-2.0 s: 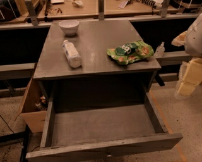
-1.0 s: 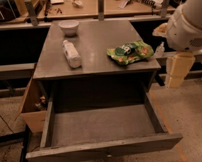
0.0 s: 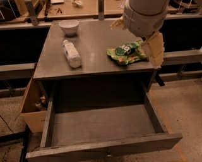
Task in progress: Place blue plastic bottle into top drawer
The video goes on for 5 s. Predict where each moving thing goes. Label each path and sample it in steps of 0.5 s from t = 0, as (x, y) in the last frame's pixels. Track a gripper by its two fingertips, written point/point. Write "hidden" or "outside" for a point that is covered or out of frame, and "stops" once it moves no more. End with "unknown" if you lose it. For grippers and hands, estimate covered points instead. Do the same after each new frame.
robot gripper: (111, 27)/(157, 68) (102, 24)/(151, 53) (94, 21)/(144, 39) (82, 32)/(128, 37) (76, 41)/(118, 41) (70, 40)/(112, 43) (57, 38)/(99, 44) (46, 45)/(87, 47) (44, 50)/(81, 50) (51, 51)/(79, 51) (59, 48)/(74, 46)

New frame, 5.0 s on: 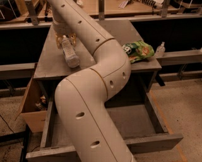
clear plastic bottle with blue and white label: (70, 53) (76, 52) (82, 59) (86, 68) (85, 78) (84, 89) (87, 107) (93, 115) (97, 115) (93, 116) (94, 117)
robot gripper: (59, 48)/(74, 46) (65, 47)/(81, 46) (71, 51)/(88, 53) (75, 58)/(92, 61) (75, 67)/(93, 72) (75, 77)/(94, 84) (80, 93)/(97, 100) (86, 101)/(102, 107) (90, 103)/(105, 108) (84, 103)/(103, 109) (78, 101)/(108, 109)

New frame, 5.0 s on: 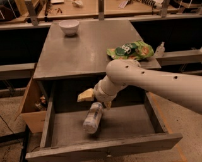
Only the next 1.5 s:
clear plastic bottle with blue and white label: (94, 117) (101, 124) (105, 124) (107, 125)
robot gripper: (78, 101)/(108, 109) (87, 101)/(104, 106) (95, 89)/(103, 92) (100, 78)/(105, 80)

